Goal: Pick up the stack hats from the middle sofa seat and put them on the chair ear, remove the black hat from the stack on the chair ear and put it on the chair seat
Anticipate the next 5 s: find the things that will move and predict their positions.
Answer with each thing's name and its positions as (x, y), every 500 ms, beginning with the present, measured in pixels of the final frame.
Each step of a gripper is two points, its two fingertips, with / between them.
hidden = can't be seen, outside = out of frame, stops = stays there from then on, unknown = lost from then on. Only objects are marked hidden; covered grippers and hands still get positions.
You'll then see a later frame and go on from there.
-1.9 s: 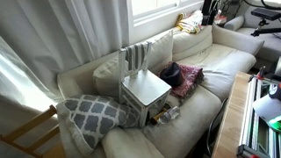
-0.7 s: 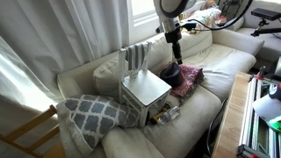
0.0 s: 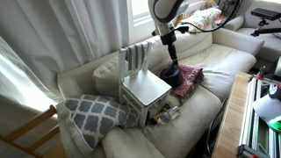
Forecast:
black hat: (172, 75) (172, 75) (172, 75) (172, 75) (172, 75) (172, 75) (172, 76) (172, 76) (171, 72) (173, 60) (167, 49)
red hat: hidden hidden hidden hidden hidden hidden hidden hidden hidden (173, 62) (165, 52)
gripper: (176, 59)/(176, 64) (169, 61)/(173, 65) (170, 63)/(175, 67) (173, 66)/(179, 69) (173, 70)/(181, 72) (171, 73)/(179, 76) (171, 78)/(177, 80) (172, 79)/(174, 80) (171, 74)/(172, 75) (172, 60)/(172, 60) (168, 46)/(168, 46)

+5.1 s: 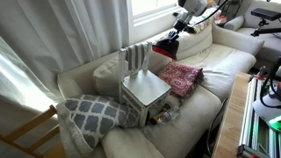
black hat: (166, 48) (164, 48) (159, 41) (156, 44) (154, 49) (153, 50) (153, 50) (153, 50) (153, 50) (152, 48) (151, 47)
red hat: (164, 50) (162, 50) (155, 43) (152, 46) (151, 50) (150, 52) stops
gripper: (167, 45)/(167, 46) (164, 45)/(165, 45) (159, 36)/(159, 36) (157, 38)/(158, 38) (155, 44)/(156, 44) (156, 42)/(159, 44) (155, 36)/(158, 39) (151, 34)/(154, 36) (149, 38)/(151, 39) stops

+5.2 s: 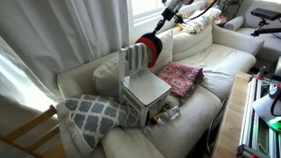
black hat: (151, 47) (154, 40) (161, 41) (171, 49) (178, 57) (179, 57) (176, 59) (169, 65) (161, 73) (154, 79) (147, 81)
gripper: (153, 35)/(153, 35) (159, 29)/(159, 29) (166, 28)/(166, 28) (175, 33)/(175, 33) (183, 41)/(183, 41) (184, 41)/(184, 41) (181, 43)/(182, 43) (173, 57)/(173, 57) (159, 70)/(159, 70) (147, 83)/(147, 83) (137, 87)/(137, 88)

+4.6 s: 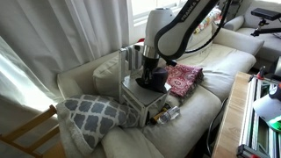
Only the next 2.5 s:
black hat: (153, 80) (146, 81) (148, 85) stops
gripper: (145, 85)/(145, 85) (136, 86)/(136, 89) (132, 72)/(133, 80) (151, 51)/(152, 57) (161, 26)/(160, 29) (167, 6)/(165, 8)

